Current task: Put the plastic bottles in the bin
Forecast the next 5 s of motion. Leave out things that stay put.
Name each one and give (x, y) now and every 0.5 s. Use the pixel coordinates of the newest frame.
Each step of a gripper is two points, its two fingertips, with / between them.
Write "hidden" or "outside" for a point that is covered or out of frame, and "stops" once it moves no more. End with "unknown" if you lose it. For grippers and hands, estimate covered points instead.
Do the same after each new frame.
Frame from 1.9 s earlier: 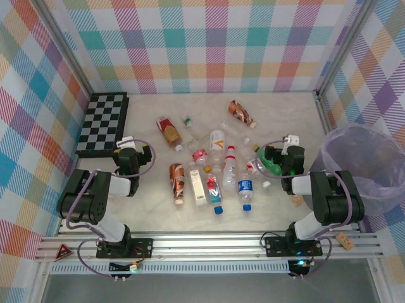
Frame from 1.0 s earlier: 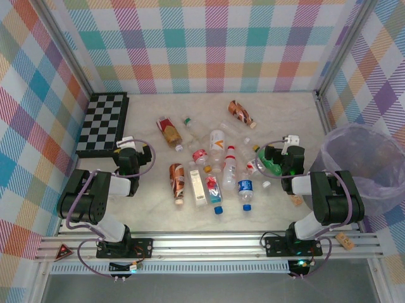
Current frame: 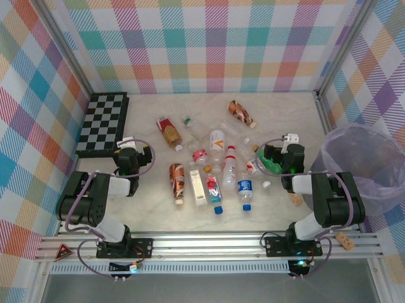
clear bottle with blue label and white cap: hidden (121, 184) (121, 184) hidden hidden hidden hidden hidden (188, 130) (204, 128) (205, 127)
robot's left gripper: (123, 151)/(144, 147) (105, 125)/(130, 118) (102, 188)/(126, 177) (107, 194)/(130, 185) (117, 193)/(139, 184) (126, 197)/(143, 185) (128, 193)/(140, 183) (146, 168)/(159, 163) (192, 146)/(203, 146) (207, 144)/(215, 143) (206, 142)/(217, 142)
robot's right gripper: (271, 144)/(292, 146) (263, 118)/(287, 118) (255, 125)/(278, 128) (254, 127)/(276, 131) (252, 129)/(274, 134) (251, 125)/(272, 130) (249, 125)/(270, 130) (240, 121)/(258, 126) (203, 116)/(215, 123) (199, 120)/(210, 127) (201, 120)/(209, 125)

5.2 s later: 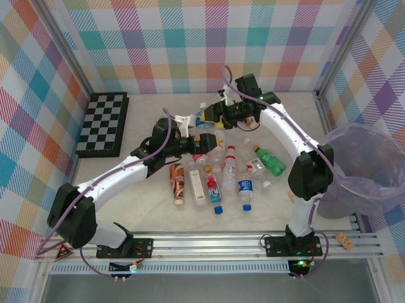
clear bottle with blue label and white cap: (205, 126) (243, 98) (341, 120) hidden hidden hidden hidden hidden hidden hidden hidden
bin with purple liner: (354, 172) (354, 172) (354, 172) (354, 172) (353, 172) (346, 164) (327, 143) stops
robot's left gripper: (204, 141)/(218, 140) (195, 140)/(211, 140) (191, 140)/(208, 137) (180, 145)/(197, 139) (178, 149)/(195, 142) (176, 150)/(194, 143) (171, 155)/(189, 147) (165, 164)/(184, 156) (165, 186)/(185, 182) (171, 199)/(189, 194) (189, 197)/(205, 191)
robot's right gripper: (203, 120)/(211, 124) (239, 96)/(249, 98) (340, 111)/(356, 118) (347, 151)/(360, 159) (330, 158)/(341, 166) (314, 155)/(323, 162) (303, 137)/(312, 144) (304, 131)/(325, 144) (301, 103)/(324, 115) (263, 97)/(285, 105) (262, 104)/(284, 110)

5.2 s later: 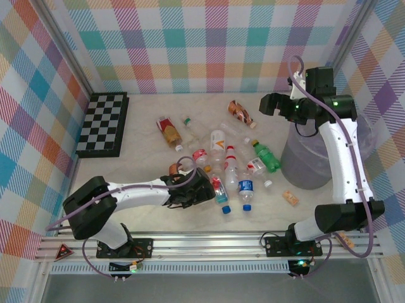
clear square bottle with cream label: (196, 185) (196, 180) (201, 153) (215, 136) (225, 122) (233, 113) (278, 87) (339, 101) (331, 123) hidden hidden
robot's left gripper: (194, 200)/(211, 194) (197, 196)/(209, 192) (201, 172)/(213, 170) (216, 147)/(226, 148) (224, 142)/(232, 143) (217, 140)/(233, 140) (187, 158)/(206, 157) (171, 176)/(192, 172) (171, 181)/(191, 178) stops
robot's right gripper: (262, 107)/(284, 113) (262, 109)/(284, 114) (255, 107)/(273, 112) (228, 113)/(242, 117) (220, 114)/(229, 118) (223, 108)/(231, 110) (273, 75)/(286, 76) (339, 81)/(357, 85) (325, 116)/(340, 120) (307, 138)/(321, 142) (300, 139)/(322, 146)

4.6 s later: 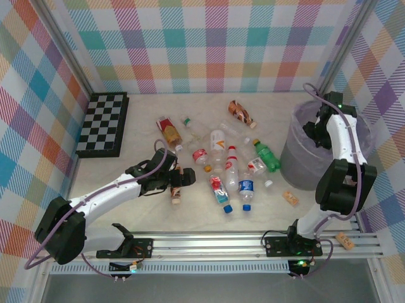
brown coffee bottle: (176, 182) (177, 182) (179, 182) (180, 182) (179, 182) (185, 170) (194, 146) (205, 134) (213, 128) (240, 105) (299, 96)
robot's left gripper: (171, 181)/(191, 177) (170, 182)/(191, 179) (170, 187)/(190, 182) (173, 196)/(192, 191) (174, 196)/(183, 194) (182, 189)/(189, 187) (192, 160)/(198, 159) (208, 150)/(212, 149) (210, 149)/(214, 148) (196, 152)/(210, 150) (180, 156)/(197, 150)
robot's right gripper: (304, 140)/(319, 145) (300, 137)/(323, 144) (309, 107)/(335, 118) (283, 97)/(296, 107) (272, 99)/(284, 105) (267, 105)/(278, 109) (225, 120)/(237, 122) (202, 128)/(213, 130) (204, 125)/(210, 127) (220, 102)/(228, 103) (297, 81)/(309, 85)

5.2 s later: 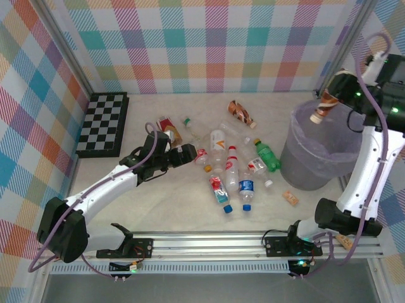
brown coffee bottle: (331, 97) (334, 124) (330, 134) hidden hidden (318, 155) (318, 155) (318, 155) (318, 155) (318, 155) hidden
bottle with gold and red label: (170, 133) (170, 133) (170, 133) (170, 133) (170, 133) (170, 133) (170, 133) (170, 133) hidden hidden (177, 112)
robot's left gripper: (176, 160)/(193, 152) (170, 162)/(189, 155) (170, 162)/(189, 154) (170, 162)/(189, 154) (170, 162)/(189, 154) (172, 161)/(191, 152) (169, 154)/(186, 143) (165, 148)/(182, 137) (167, 150)/(180, 141) (168, 147)/(178, 141) (175, 130)/(185, 125)
robot's right gripper: (334, 84)/(346, 91) (337, 113)/(348, 119) (326, 129)/(335, 135) (318, 143)/(326, 148) (310, 148)/(325, 158) (312, 134)/(332, 147) (321, 112)/(342, 126) (308, 111)/(330, 123) (284, 108)/(299, 115) (276, 109)/(289, 115) (239, 106)/(251, 111)

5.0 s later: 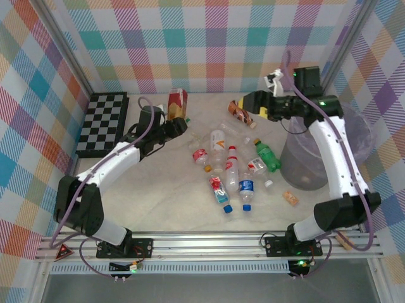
bottle with gold and red label: (177, 112) (207, 118) (226, 117) (229, 104) (277, 97) (325, 106) (324, 132) (318, 141) (314, 144) (312, 145) (311, 146)
robot's left gripper: (175, 130)/(184, 125) (211, 137)/(219, 136) (218, 140)/(226, 139) (213, 139)/(229, 136) (197, 151)/(216, 146) (193, 171)/(211, 164) (189, 179)/(207, 170) (190, 184)/(208, 175) (193, 194)/(210, 184) (205, 207)/(223, 199) (216, 201)/(235, 194)
robot's right gripper: (240, 106)/(252, 111) (223, 103)/(239, 109) (221, 107)/(232, 112) (223, 99)/(233, 103) (275, 68)/(288, 72) (344, 82)/(360, 91) (326, 117)/(340, 124) (312, 135)/(325, 142) (308, 134)/(327, 145) (318, 113)/(339, 127) (309, 115)/(328, 128)

